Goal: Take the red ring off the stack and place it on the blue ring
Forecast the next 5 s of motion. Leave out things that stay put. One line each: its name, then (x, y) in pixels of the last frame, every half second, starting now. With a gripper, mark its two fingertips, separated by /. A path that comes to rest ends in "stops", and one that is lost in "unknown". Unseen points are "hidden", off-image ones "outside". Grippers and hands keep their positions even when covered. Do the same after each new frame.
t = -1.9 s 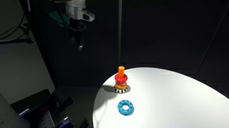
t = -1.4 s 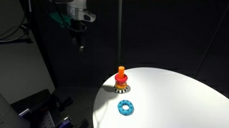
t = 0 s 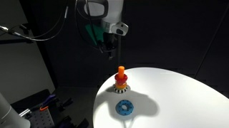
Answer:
gripper: (109, 59)/(104, 50) (116, 67)/(111, 57) (121, 73)/(116, 62) (121, 74)/(116, 63) (122, 76)/(118, 64) (126, 81)/(123, 68) (127, 85)/(124, 73) (125, 87)/(122, 75) stops

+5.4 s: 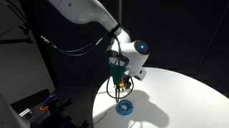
red ring: (121, 78) (121, 78) (121, 78) (122, 78) (122, 78) (123, 74) (122, 70) (120, 68) (117, 69) (120, 68) (123, 68)
gripper: (124, 86)/(121, 75) (123, 85)/(121, 77) (123, 83)/(122, 77) (124, 81)/(123, 77) (124, 80)/(123, 77) (125, 77)/(124, 74) (126, 71)/(124, 68) (121, 71)/(120, 68) (124, 71)/(122, 68) (120, 72)/(119, 69) (127, 72)/(125, 69)

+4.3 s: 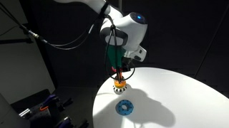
red ring: (118, 69) (123, 68) (121, 68) (119, 68) (118, 65) (117, 66) (115, 71) (116, 71) (119, 69) (120, 66) (122, 65)
ring stacking toy with orange peg: (120, 81) (125, 81) (123, 81) (119, 82) (119, 78) (117, 80) (114, 86) (113, 85) (114, 83) (113, 81) (113, 81)
gripper: (121, 72)/(120, 69) (126, 72)/(125, 69) (121, 73)/(119, 70) (124, 73)/(122, 70) (122, 68)/(121, 65) (124, 71)/(123, 68) (119, 76)/(118, 73) (120, 75)/(119, 71) (124, 73)/(123, 70) (124, 69)/(123, 66) (127, 68)/(125, 64)

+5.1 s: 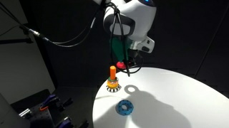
red ring: (123, 65) (127, 70) (128, 79) (127, 88) (126, 94) (125, 99) (124, 103) stops
gripper: (127, 68)/(126, 65) (132, 73)/(130, 69) (131, 83)/(129, 79) (128, 90)/(128, 86) (129, 97)/(128, 93) (128, 102)/(127, 98) (127, 105)/(126, 101) (129, 109)/(126, 99) (129, 103)/(123, 89) (127, 83)/(119, 73) (118, 65)/(112, 57)

